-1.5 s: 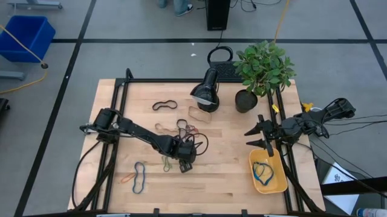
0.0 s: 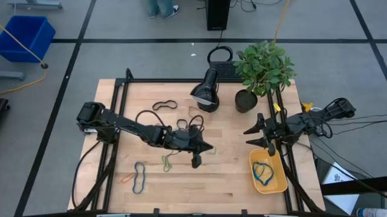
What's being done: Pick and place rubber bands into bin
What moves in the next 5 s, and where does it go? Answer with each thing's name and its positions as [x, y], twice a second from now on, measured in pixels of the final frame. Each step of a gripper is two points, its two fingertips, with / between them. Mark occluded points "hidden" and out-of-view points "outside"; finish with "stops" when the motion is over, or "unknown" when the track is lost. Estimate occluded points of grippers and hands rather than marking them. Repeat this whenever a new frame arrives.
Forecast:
light green rubber band: [211, 151] [214, 148] [217, 145] [219, 143] [220, 143] [222, 143] [235, 150] [257, 164] [261, 165] [260, 162] [259, 160]
robot's left gripper: [213, 147]/[213, 147] [218, 136]/[218, 136] [219, 137]/[219, 137] [219, 137]/[219, 138] [219, 137]/[219, 137] [219, 136]/[220, 139] [216, 139]/[216, 142] stops
robot's right gripper: [245, 142]/[243, 134] [237, 149]/[234, 140] [225, 148]/[224, 139] [220, 151]/[218, 142] [218, 147]/[218, 145] [219, 146]/[219, 145] [234, 150]/[234, 150] [258, 163]/[258, 163] [263, 160]/[263, 160] [264, 161]/[264, 160] [263, 164]/[263, 158]

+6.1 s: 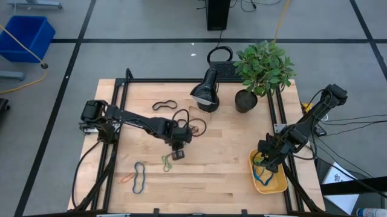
wide blue rubber band: [139, 178] [139, 178] [139, 178] [139, 178] [139, 178] [139, 178] [139, 178] [139, 185] [145, 186] [179, 163] [206, 150]
robot's left gripper: [181, 144]/[182, 146] [155, 153]/[156, 156] [141, 160]/[142, 162] [144, 157]/[145, 160] [141, 156]/[146, 164] [133, 160]/[139, 168] [135, 163]/[138, 166] [138, 171]/[138, 171] [152, 175]/[152, 175] [187, 154]/[187, 154] [209, 142]/[209, 143]
robot's right gripper: [261, 163]/[262, 157] [261, 163]/[262, 157] [261, 163]/[262, 157] [261, 163]/[262, 157] [261, 163]/[261, 157] [260, 162]/[260, 156] [259, 161]/[259, 155] [261, 163]/[261, 158] [259, 168]/[258, 162] [251, 166]/[248, 159] [242, 154]/[240, 147]

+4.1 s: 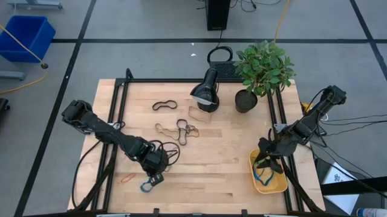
wide blue rubber band: [147, 186] [187, 158] [210, 149] [213, 149] [213, 149] [213, 149] [218, 150] [229, 152] [241, 155] [252, 160] [263, 165]
robot's left gripper: [156, 173]/[156, 173] [193, 149]/[193, 149] [212, 141]/[212, 141] [216, 140]/[216, 141] [216, 140]/[216, 140] [216, 140]/[216, 140] [215, 138]/[216, 142] [212, 139]/[214, 149] [200, 140]/[202, 148] stops
robot's right gripper: [257, 168]/[255, 162] [252, 166]/[248, 160] [239, 153]/[237, 146] [221, 147]/[221, 140] [214, 150]/[214, 144] [213, 149]/[213, 147] [214, 148]/[214, 148] [224, 141]/[224, 141] [244, 157]/[244, 157] [267, 179]/[267, 179] [268, 171]/[268, 171]

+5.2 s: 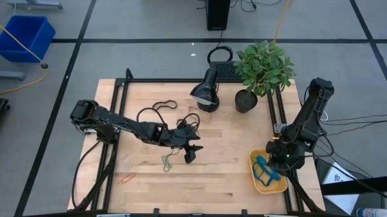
robot's left gripper: [201, 138]/[203, 147] [201, 139]/[204, 147] [201, 139]/[204, 147] [200, 145]/[202, 154] [157, 155]/[161, 163] [134, 166]/[139, 174] [126, 170]/[132, 177] [128, 173]/[134, 179] [130, 176]/[131, 177] [140, 180]/[140, 180] [180, 169]/[180, 169]
robot's right gripper: [268, 165]/[268, 165] [268, 164]/[268, 163] [268, 166]/[269, 162] [255, 164]/[254, 158] [247, 152]/[246, 146] [242, 145]/[242, 139] [241, 146]/[241, 139] stops

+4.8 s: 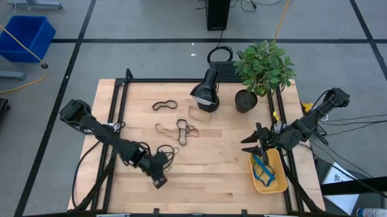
orange rubber band: hidden hidden [209, 150] [215, 149] [215, 146] [214, 144] [214, 144] [220, 145] [242, 153] [265, 160] hidden
robot's left gripper: [164, 177]/[164, 177] [196, 158]/[196, 158] [210, 151]/[210, 151] [213, 148]/[213, 149] [214, 144]/[214, 144] [214, 143]/[214, 144] [214, 142]/[214, 145] [205, 141]/[206, 149] [202, 140]/[203, 148] [202, 134]/[204, 142] [203, 131]/[205, 138]
robot's right gripper: [242, 149]/[241, 143] [240, 148]/[240, 141] [228, 149]/[228, 142] [216, 151]/[215, 144] [213, 152]/[212, 147] [213, 150]/[213, 150] [213, 150]/[213, 150] [217, 148]/[217, 148] [249, 158]/[249, 158] [267, 155]/[267, 155] [265, 162]/[265, 162]

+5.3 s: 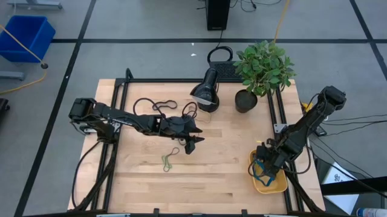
robot's left gripper: [203, 131]/[205, 139] [202, 132]/[205, 139] [202, 132]/[205, 139] [196, 139]/[197, 147] [166, 147]/[166, 155] [163, 149]/[164, 156] [164, 153]/[165, 161] [164, 157]/[164, 160] [162, 158]/[162, 158] [175, 153]/[175, 153] [199, 148]/[199, 148]
robot's right gripper: [264, 162]/[264, 162] [263, 163]/[264, 160] [264, 166]/[265, 160] [264, 166]/[265, 160] [261, 163]/[262, 157] [260, 164]/[261, 158] [260, 164]/[261, 158] [260, 164]/[261, 158] [262, 166]/[263, 160] [254, 167]/[254, 161] [242, 155]/[241, 147]

